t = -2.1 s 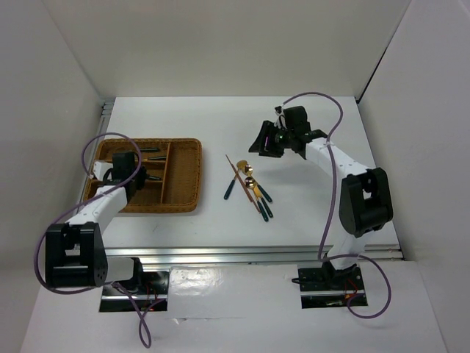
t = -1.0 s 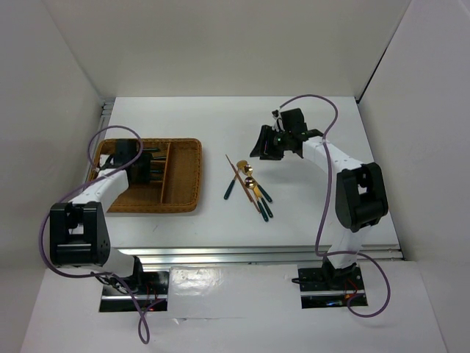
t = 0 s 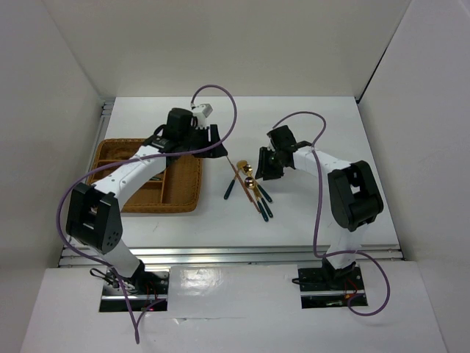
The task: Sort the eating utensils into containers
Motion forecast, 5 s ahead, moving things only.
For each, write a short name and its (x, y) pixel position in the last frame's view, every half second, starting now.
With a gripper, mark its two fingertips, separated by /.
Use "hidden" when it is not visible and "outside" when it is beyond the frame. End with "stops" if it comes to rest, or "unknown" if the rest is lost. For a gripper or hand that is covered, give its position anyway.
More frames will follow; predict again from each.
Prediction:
gold knife with dark green handle: (259, 194) (259, 194) (259, 194) (259, 194) (260, 194) (261, 193) (261, 189) (259, 179) (254, 161) (243, 151) (243, 148)
gold spoon with dark green handle: (258, 184) (259, 183) (260, 183) (260, 183) (260, 183) (262, 183) (265, 182) (270, 182) (273, 182) stops
robot's left gripper: (216, 152)/(227, 153) (226, 172)/(237, 173) (227, 180)/(238, 182) (227, 180)/(237, 182) (225, 181)/(236, 182) (225, 182)/(235, 183) (223, 183)/(234, 184) (229, 179)/(239, 181) (242, 186)/(249, 187) (245, 174)/(253, 175) (247, 172)/(249, 172)
robot's right gripper: (256, 178)/(263, 179) (262, 190)/(267, 191) (267, 187)/(274, 189) (263, 194)/(268, 194) (263, 203)/(268, 204) (264, 204)/(268, 204) (262, 200)/(263, 200) (260, 184)/(262, 184) (254, 169)/(256, 169) (243, 160)/(245, 160) (241, 158)/(244, 159)

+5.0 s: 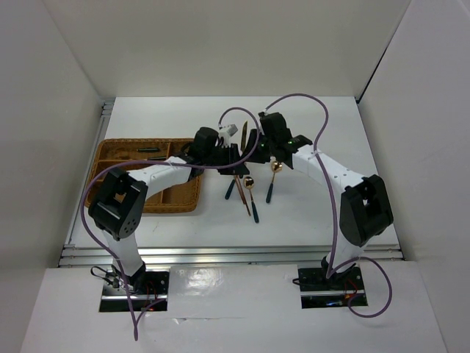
gold knife with dark green handle: (243, 148) (194, 153) (144, 159) (133, 169) stops
robot's left gripper: (247, 172)/(249, 172) (222, 166)/(225, 165) (166, 169)/(168, 166) (148, 170)/(149, 166) (151, 173)/(151, 169) (151, 174)/(151, 170) (152, 176)/(152, 161) (159, 151)/(167, 139) (209, 150)/(221, 149) (214, 156)/(226, 157) (215, 155)/(227, 156)
robot's right gripper: (241, 158)/(244, 159) (243, 149)/(254, 151) (249, 146)/(260, 149) (252, 152)/(262, 155) (252, 155)/(262, 157) (252, 156)/(262, 158) (252, 157)/(262, 159) (252, 162)/(261, 164) (266, 179)/(275, 182) (268, 185)/(277, 188) (271, 185)/(273, 186)

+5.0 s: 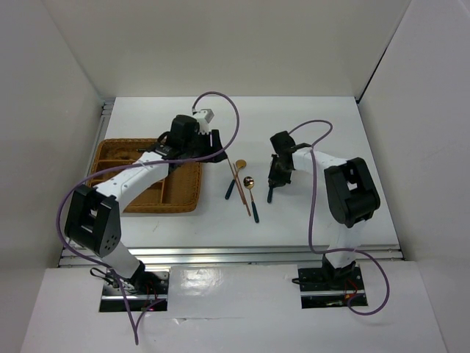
gold spoon with dark green handle: (273, 182) (264, 168) (246, 153) (232, 152) (210, 150) (171, 157) (125, 197) (128, 195) (134, 194) stops
robot's left gripper: (215, 155)/(227, 156) (231, 178)/(240, 180) (239, 170)/(248, 172) (238, 168)/(242, 168) (228, 169)/(231, 169) (179, 164)/(182, 161) (145, 198)/(145, 194) (141, 201)/(141, 197) (142, 199)/(143, 190) (141, 192)/(144, 174) (179, 157)/(194, 151)
robot's right gripper: (271, 185)/(273, 186) (262, 164)/(263, 165) (242, 158)/(244, 159) (234, 158)/(236, 158) (231, 154)/(238, 155) (244, 134)/(254, 136) (255, 144)/(263, 146) (254, 150)/(262, 152) (253, 149)/(261, 151) (253, 150)/(261, 152) (253, 176)/(261, 177)

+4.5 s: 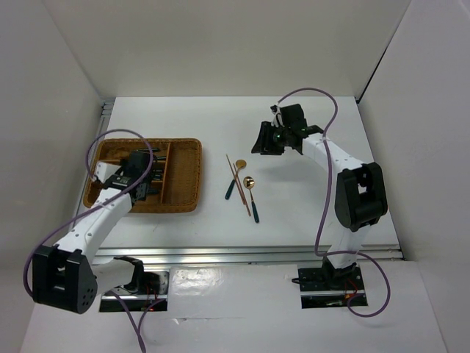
gold spoon with dark green handle: (235, 179) (235, 179) (235, 179) (235, 179) (235, 179) (235, 179) (230, 177) (181, 159) (151, 182) (140, 198) (134, 201)
robot's left gripper: (141, 189)/(146, 170) (183, 157)/(199, 152) (220, 173)/(233, 175) (224, 181)/(236, 184) (224, 186)/(234, 189) (228, 185)/(233, 187) (226, 184)/(230, 185) (186, 160)/(189, 157) (144, 193)/(146, 188) (137, 196)/(139, 190) (146, 189)/(148, 177)
robot's right gripper: (253, 151)/(261, 152) (253, 177)/(261, 178) (258, 179)/(266, 180) (267, 173)/(275, 176) (269, 171)/(278, 174) (272, 171)/(280, 175) (276, 169)/(285, 173) (278, 168)/(286, 172) (277, 168)/(285, 172) (275, 170)/(283, 173) (272, 168)/(279, 171)

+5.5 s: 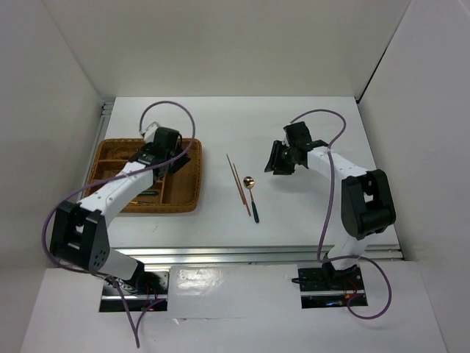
gold spoon with dark green handle: (252, 199) (252, 199) (252, 199) (253, 199) (250, 189) (244, 155) (235, 146) (220, 143) (195, 140) (143, 174) (130, 189)
robot's left gripper: (180, 164)/(188, 158) (220, 169)/(230, 168) (205, 162)/(217, 160) (195, 158)/(208, 156) (205, 162)/(216, 161) (226, 166)/(235, 168) (233, 165)/(242, 166) (234, 163)/(237, 163) (212, 158)/(215, 157) (163, 174)/(165, 171) (145, 195)/(146, 191)
robot's right gripper: (266, 170)/(273, 173) (261, 180)/(269, 181) (250, 195)/(258, 195) (252, 200)/(254, 200) (250, 188)/(250, 188) (246, 155)/(246, 155) (234, 148)/(235, 148) (230, 146)/(231, 146) (234, 141)/(240, 143) (248, 142)/(255, 144) (249, 147)/(255, 148)

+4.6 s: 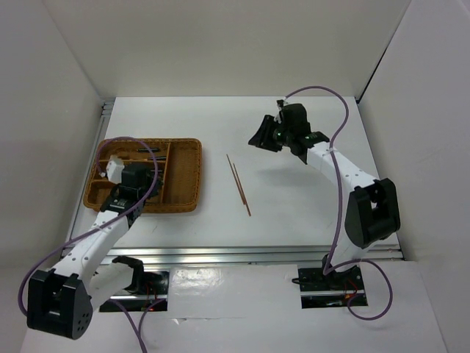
gold spoon with dark green handle: (131, 184) (130, 190) (130, 196) (135, 197) (137, 197) (137, 197) (137, 197) (137, 197) (137, 197) hidden hidden
copper chopstick: (242, 190) (242, 190) (242, 190) (242, 190) (242, 190) (242, 190) (242, 190) (243, 189) (245, 186) (246, 176) (243, 169)
robot's left gripper: (156, 179)/(158, 176) (145, 196)/(146, 192) (144, 198)/(144, 192) (146, 197)/(147, 187) (148, 171)/(153, 160) (181, 152)/(191, 146) (180, 150)/(191, 145) (176, 149)/(188, 144) (181, 152)/(193, 148) (216, 176)/(225, 176) (238, 182)/(245, 183)
robot's right gripper: (250, 142)/(256, 144) (249, 148)/(255, 150) (245, 159)/(251, 160) (243, 161)/(249, 161) (237, 175)/(241, 175) (238, 178)/(242, 178) (239, 177)/(242, 177) (239, 178)/(241, 177) (242, 173)/(242, 173) (251, 163)/(251, 163) (242, 153)/(242, 153)

